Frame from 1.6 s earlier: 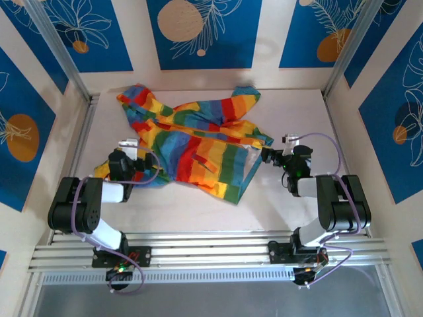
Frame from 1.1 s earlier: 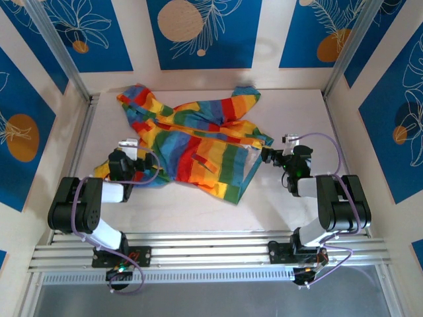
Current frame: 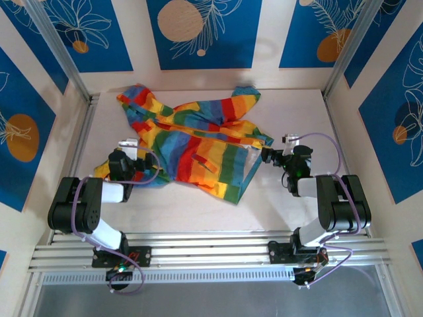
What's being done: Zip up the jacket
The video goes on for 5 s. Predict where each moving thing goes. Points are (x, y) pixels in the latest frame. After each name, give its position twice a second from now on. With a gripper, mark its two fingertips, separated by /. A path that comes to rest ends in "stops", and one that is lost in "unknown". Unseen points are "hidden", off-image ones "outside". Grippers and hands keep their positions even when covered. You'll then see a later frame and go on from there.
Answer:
rainbow striped jacket: (192, 143) (192, 143) (193, 143) (194, 147) (195, 151) (196, 148) (198, 144) (202, 145) (217, 148) (228, 150) (219, 148)
robot's left gripper: (128, 148)/(150, 150) (125, 148)/(148, 150) (131, 146)/(150, 146) (172, 164)/(185, 161) (162, 159)/(174, 152) (179, 138)/(188, 135) (180, 132)/(190, 129) (181, 137)/(190, 134) (184, 128)/(193, 125) (211, 155)/(218, 154) (198, 158)/(205, 155)
robot's right gripper: (266, 147)/(287, 146) (264, 146)/(285, 144) (242, 128)/(257, 126) (234, 138)/(243, 138) (233, 162)/(243, 164) (225, 176)/(234, 177) (222, 134)/(230, 135) (218, 123)/(224, 125) (248, 123)/(253, 127) (249, 128)/(255, 132) (249, 132)/(255, 136)

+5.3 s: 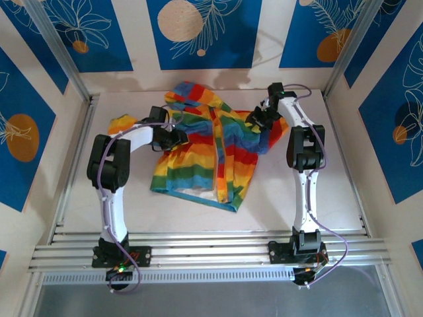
robot's left gripper: (181, 147)/(188, 143) (173, 140)/(183, 137) (193, 180)/(202, 180) (201, 184)/(212, 183) (206, 179)/(208, 179) (197, 177)/(197, 177) (198, 174)/(198, 174) (189, 179)/(189, 179) (182, 189)/(187, 184) (188, 192)/(195, 188) (198, 186)/(198, 186)
robot's right gripper: (247, 125)/(252, 129) (239, 113)/(246, 116) (232, 170)/(238, 171) (227, 181)/(232, 182) (227, 187)/(232, 188) (226, 179)/(232, 180) (212, 171)/(218, 174) (201, 178)/(208, 183) (197, 183)/(204, 188) (201, 180)/(206, 184) (205, 177)/(212, 183)

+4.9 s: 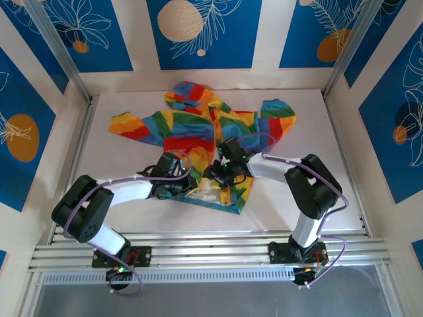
robot's left gripper: (197, 188)/(198, 187) (200, 179)/(200, 179) (202, 176)/(202, 176) (203, 178)/(203, 178) (195, 185)/(200, 180) (189, 176)/(197, 172) (194, 182)/(201, 177) (199, 177)/(202, 174) (201, 177)/(201, 177) (200, 180)/(200, 180) (200, 180)/(200, 180)
robot's right gripper: (204, 179)/(211, 184) (207, 171)/(214, 177) (202, 170)/(208, 177) (201, 172)/(201, 173) (203, 169)/(203, 169) (202, 169)/(202, 169) (202, 168)/(202, 168) (202, 169)/(202, 169) (204, 172)/(204, 172) (225, 171)/(231, 173) (234, 193)/(240, 195)

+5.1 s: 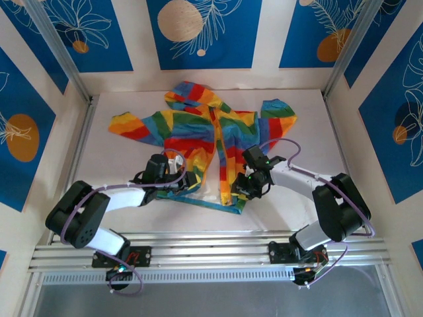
robot's left gripper: (200, 180)/(200, 180) (201, 182)/(201, 182) (203, 182)/(203, 182) (213, 189)/(213, 189) (216, 191)/(216, 191) (213, 173)/(213, 173) (210, 156)/(210, 156) (210, 150)/(210, 150) stops
robot's right gripper: (234, 193)/(239, 196) (231, 195)/(237, 198) (230, 194)/(230, 194) (225, 193)/(228, 194) (225, 197)/(225, 197) (226, 181)/(226, 181) (224, 165)/(224, 165) (221, 159)/(221, 159) (220, 156)/(220, 156) stops

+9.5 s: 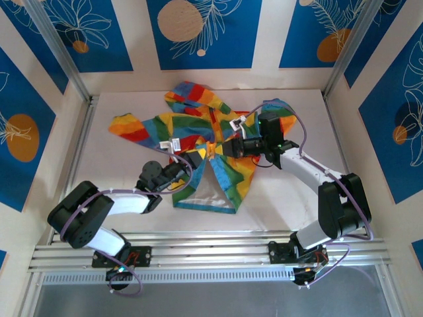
robot's left gripper: (203, 149)/(203, 149) (202, 147)/(202, 147) (202, 147)/(202, 147) (203, 147)/(203, 147) (202, 147)/(202, 147) (201, 148)/(201, 148) (201, 149)/(201, 149) (201, 152)/(201, 152) (204, 155)/(205, 155) (194, 165)/(201, 163) (200, 179)/(206, 174)
robot's right gripper: (216, 151)/(216, 151) (215, 152)/(215, 152) (214, 153)/(214, 153) (214, 153)/(214, 153) (214, 151)/(214, 152) (213, 151)/(213, 151) (213, 150)/(213, 150) (212, 150)/(212, 150) (211, 151)/(211, 151) (213, 163)/(213, 163) (212, 165)/(212, 165)

